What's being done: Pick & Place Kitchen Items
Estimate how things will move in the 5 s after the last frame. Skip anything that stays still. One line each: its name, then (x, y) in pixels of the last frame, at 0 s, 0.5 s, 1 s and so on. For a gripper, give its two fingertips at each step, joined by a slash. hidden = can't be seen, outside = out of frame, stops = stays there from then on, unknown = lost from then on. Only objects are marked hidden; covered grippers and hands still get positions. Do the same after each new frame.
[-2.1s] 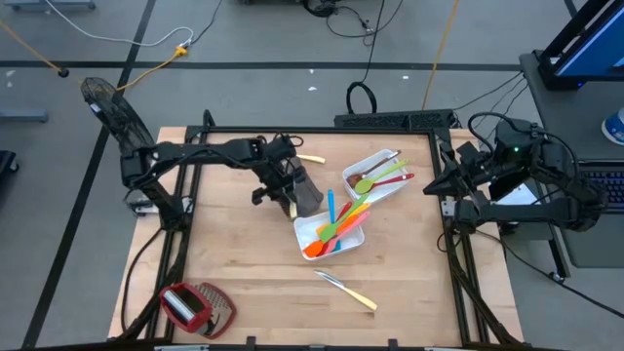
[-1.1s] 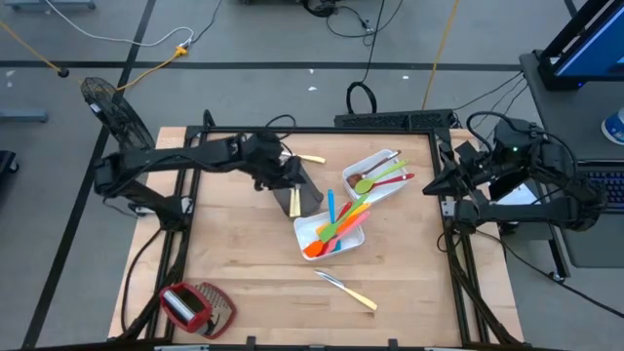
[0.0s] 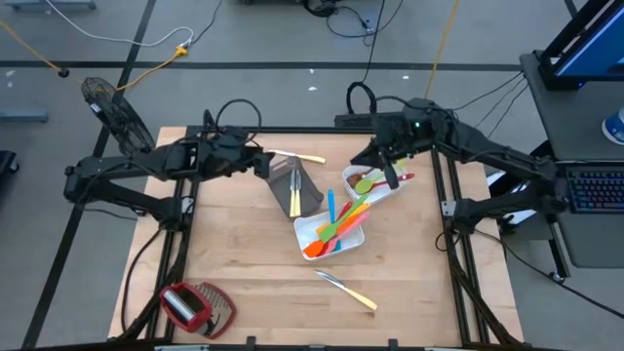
cream-handled knife: (296, 156) (296, 156) (296, 156) (296, 156) (296, 156) (296, 156) (296, 157) (296, 159) (296, 159) (300, 152) (308, 131)
robot's left gripper: (263, 149)/(275, 153) (283, 121)/(293, 126) (284, 130)/(293, 127) (295, 126)/(303, 127) (312, 131)/(321, 139) (312, 148)/(318, 158) (309, 155)/(313, 166) (310, 159)/(312, 164) (310, 156)/(310, 160) (313, 154)/(313, 157) (321, 132)/(321, 135)
robot's right gripper: (351, 164)/(351, 163) (350, 152)/(350, 152) (351, 142)/(351, 142) (351, 141)/(351, 141) (352, 143)/(352, 143) (353, 146)/(353, 146) (353, 146)/(353, 146) (353, 146)/(353, 146) (355, 149)/(355, 148) stops

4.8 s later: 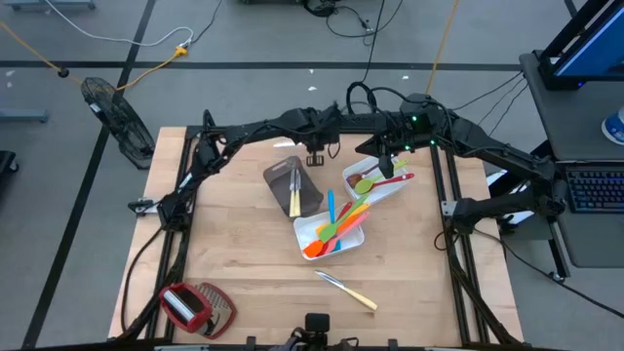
cream-handled knife: (304, 142) (313, 115) (311, 128) (311, 160) (308, 173) (305, 183) (304, 187) (305, 191) (303, 190) (298, 188) (297, 185)
robot's left gripper: (319, 142)/(319, 144) (327, 110)/(328, 113) (326, 122)/(328, 126) (325, 153)/(326, 157) (324, 177)/(324, 181) (320, 193)/(318, 196) (328, 189)/(326, 192) (323, 193)/(321, 196) (314, 194)/(313, 197) (310, 195)/(308, 198) (307, 189)/(302, 199)
robot's right gripper: (356, 150)/(356, 150) (356, 150)/(356, 150) (353, 140)/(353, 135) (352, 150)/(353, 135) (357, 159)/(358, 145) (366, 162)/(369, 148) stops

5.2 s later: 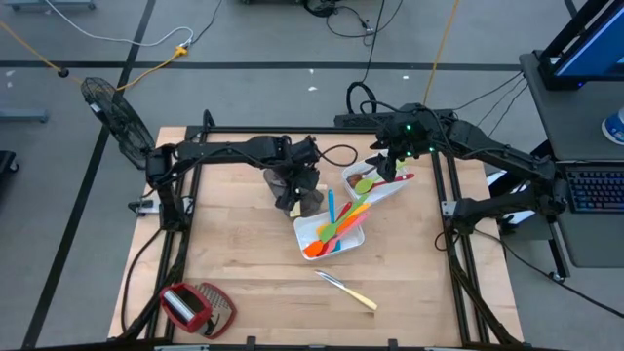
cream-handled knife: (346, 291) (346, 291) (346, 291) (346, 291) (346, 291) (346, 291) (346, 291) (347, 290) (348, 293) (334, 303) (314, 274)
robot's left gripper: (308, 187)/(302, 200) (302, 179)/(304, 195) (295, 199)/(299, 214) (297, 221)/(300, 238) (278, 228)/(277, 245) (251, 223)/(248, 240) (246, 222)/(242, 239) stops
robot's right gripper: (365, 161)/(369, 149) (365, 181)/(366, 168) (376, 235)/(372, 220) (381, 275)/(374, 258) (370, 295)/(365, 278) (359, 305)/(359, 289) (358, 307)/(361, 293) (363, 299)/(366, 293) (368, 307)/(369, 304) (352, 320)/(353, 317) (326, 297)/(327, 296)

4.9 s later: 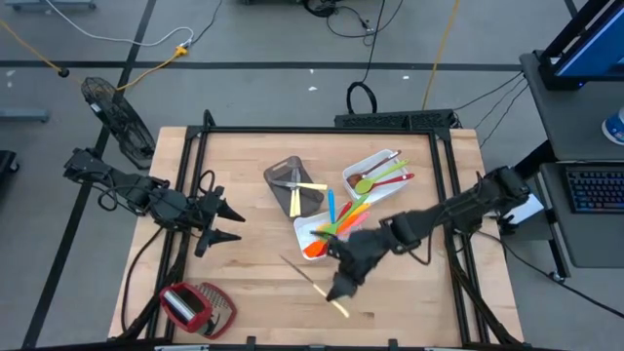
cream-handled knife: (315, 287) (310, 225) (307, 194) (300, 187) (292, 192) (284, 199) stops
robot's left gripper: (246, 222)/(242, 239) (246, 222)/(242, 239) (246, 220)/(243, 237) (246, 220)/(243, 237) (246, 220)/(243, 237) (246, 220)/(243, 237) (247, 213)/(246, 229) (237, 215)/(232, 232) (233, 219)/(226, 236) (241, 225)/(234, 240) (239, 205)/(235, 221)
robot's right gripper: (330, 303)/(331, 301) (311, 244)/(311, 244) (311, 191)/(313, 192) (306, 197)/(308, 199) (301, 191)/(305, 195) (298, 186)/(301, 190) (300, 205)/(300, 205) (330, 223)/(330, 223) (359, 230)/(359, 229) (355, 241)/(355, 240) (382, 226)/(382, 226)

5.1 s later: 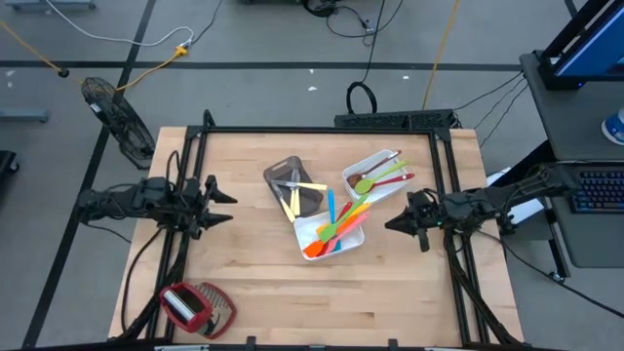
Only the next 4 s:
robot's left gripper: (238, 203)/(234, 218) (239, 198)/(235, 213) (246, 200)/(242, 215) (246, 194)/(244, 208) stops

